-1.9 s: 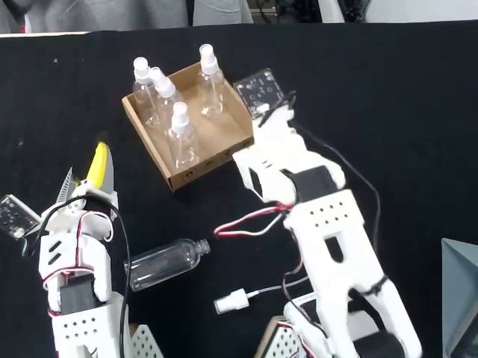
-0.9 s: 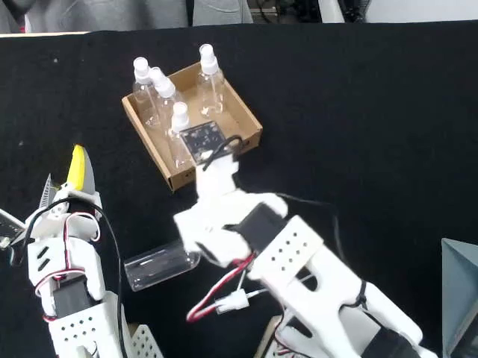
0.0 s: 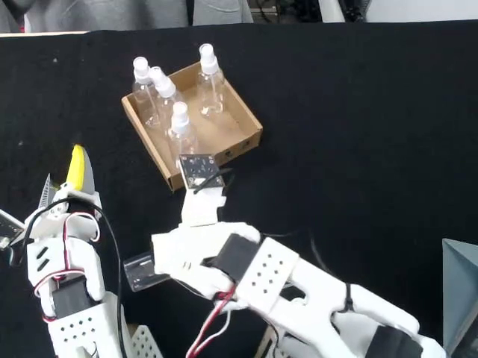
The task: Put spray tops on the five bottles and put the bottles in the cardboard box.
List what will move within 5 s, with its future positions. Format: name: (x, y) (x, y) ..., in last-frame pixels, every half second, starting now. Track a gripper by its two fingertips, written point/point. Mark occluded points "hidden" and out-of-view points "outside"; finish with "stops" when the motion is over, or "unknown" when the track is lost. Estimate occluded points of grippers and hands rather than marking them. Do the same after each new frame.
clear plastic bottle: (166, 263) (165, 267) (163, 273) (165, 273) (171, 268) (169, 269) (165, 273) (161, 277) (159, 279) (157, 280) (162, 285)
right gripper: (202, 253)/(176, 254) (196, 258)/(171, 255) (189, 260)/(167, 255) (191, 257)/(170, 250) (204, 241)/(185, 233) (202, 242)/(184, 235) (195, 249)/(177, 242) (189, 255)/(170, 249) (185, 263)/(164, 257) (182, 270)/(159, 264) (186, 269)/(166, 262)

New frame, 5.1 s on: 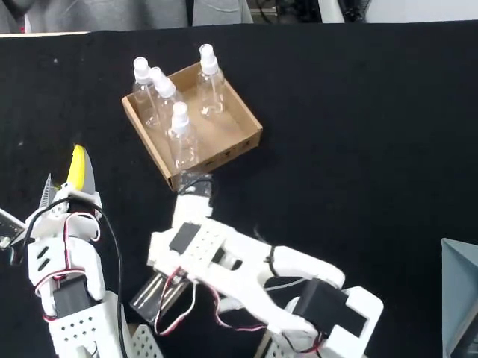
clear plastic bottle: (164, 286) (186, 280) (203, 266) (210, 264) (210, 264) (210, 264) (210, 264) (210, 264) (205, 266) (205, 256) (207, 243)
right gripper: (187, 268)/(167, 262) (205, 249)/(186, 242) (224, 227)/(205, 223) (245, 203)/(226, 201) (249, 197)/(226, 196) (242, 204)/(215, 204) (228, 219)/(196, 220) (223, 232)/(190, 234) (222, 240)/(191, 240) (221, 234)/(190, 237) (220, 225)/(189, 232)

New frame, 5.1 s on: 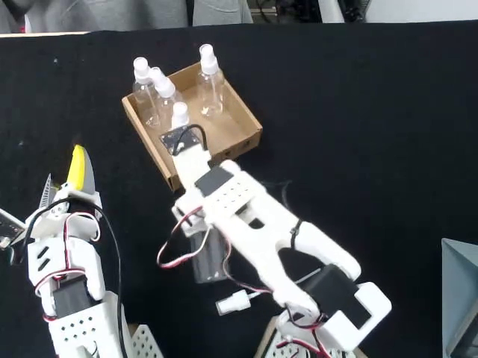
clear plastic bottle: (207, 241) (221, 235) (215, 238) (213, 236) (212, 235) (212, 235) (212, 235) (212, 235) (212, 235) (228, 218) (253, 195)
left gripper: (78, 145)/(50, 174) (78, 145)/(50, 174) (78, 145)/(50, 174) (78, 145)/(50, 174) (78, 145)/(50, 174) (78, 145)/(50, 174) (78, 145)/(50, 174) (78, 145)/(50, 174) (78, 145)/(50, 174) (79, 145)/(51, 173) (94, 148)/(63, 172)
right gripper: (220, 223)/(189, 230) (226, 215)/(199, 236) (219, 215)/(197, 242) (218, 216)/(196, 241) (218, 216)/(196, 241) (218, 216)/(196, 240) (218, 217)/(196, 240) (218, 217)/(195, 240) (217, 217)/(195, 240) (237, 203)/(211, 223) (265, 183)/(236, 198)

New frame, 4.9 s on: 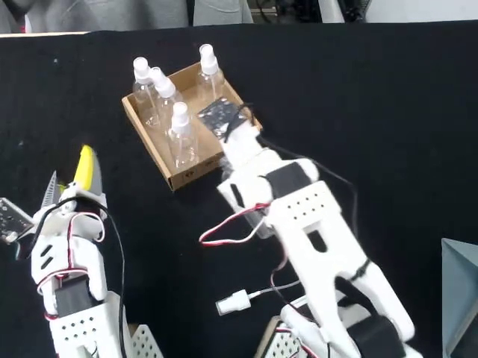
clear plastic bottle: (249, 198) (269, 186) (280, 179) (292, 172) (295, 169) (302, 167) stops
white spray top with tube: (254, 296) (254, 296) (254, 296) (254, 296) (254, 296) (254, 296) (251, 289) (247, 280) (243, 272) (238, 268) (231, 256)
left gripper: (86, 145)/(56, 171) (128, 160)/(90, 175) (171, 203)/(135, 206) (214, 245)/(181, 237) (236, 274)/(204, 259) (245, 294)/(216, 274) (246, 296)/(220, 276) (245, 292)/(222, 273) (244, 289)/(224, 271) (236, 287)/(220, 271) (224, 270)/(213, 258)
right gripper: (261, 185)/(232, 201) (283, 176)/(253, 187) (296, 172)/(264, 179) (308, 168)/(275, 171) (311, 166)/(278, 168) (319, 165)/(285, 165) stops

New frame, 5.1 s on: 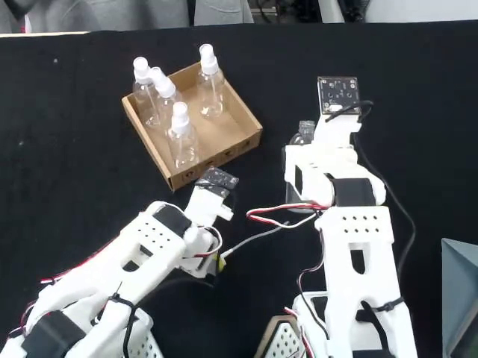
white spray top with tube: (229, 253) (206, 224) (205, 223) (208, 230) (206, 238) (202, 244) (201, 245) (201, 245) (199, 248) (191, 257) (190, 257)
left gripper: (222, 266)/(211, 254) (208, 239)/(194, 234) (203, 243)/(190, 236) (189, 240)/(179, 231) (177, 225)/(170, 218) (172, 209)/(165, 204) (188, 202)/(174, 204) (201, 211)/(174, 219) (203, 217)/(174, 229) (194, 230)/(176, 234) (193, 229)/(176, 234)

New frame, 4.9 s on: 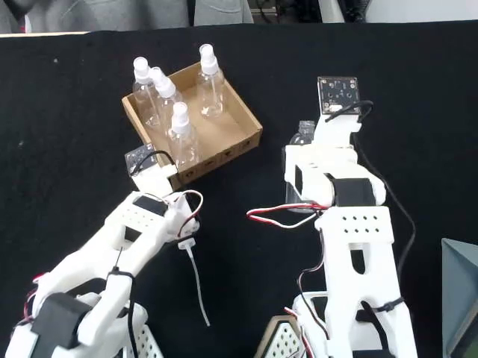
clear plastic bottle: (304, 167) (305, 167) (305, 168) (302, 170) (298, 175) (289, 179) (277, 187) (263, 199) (249, 211) (239, 219) (235, 221)
white spray top with tube: (191, 257) (185, 253) (178, 237) (165, 219) (154, 206) (150, 204) (141, 192) (126, 185) (110, 179) (105, 176) (115, 179)
left gripper: (194, 229)/(177, 233) (186, 222)/(170, 229) (173, 202)/(159, 212) (154, 182)/(142, 194) (138, 168)/(128, 182) (133, 165)/(123, 179) (117, 154)/(110, 167) (92, 151)/(87, 164) (66, 148)/(63, 161) (56, 147)/(55, 160) (71, 148)/(69, 161)
right gripper: (320, 165)/(287, 164) (321, 164)/(287, 163) (321, 162)/(287, 161) (317, 162)/(283, 162) (313, 164)/(278, 165) (302, 166)/(267, 172) (287, 170)/(255, 182) (270, 179)/(241, 196) (252, 187)/(228, 209) (240, 193)/(218, 219) (235, 195)/(215, 223)

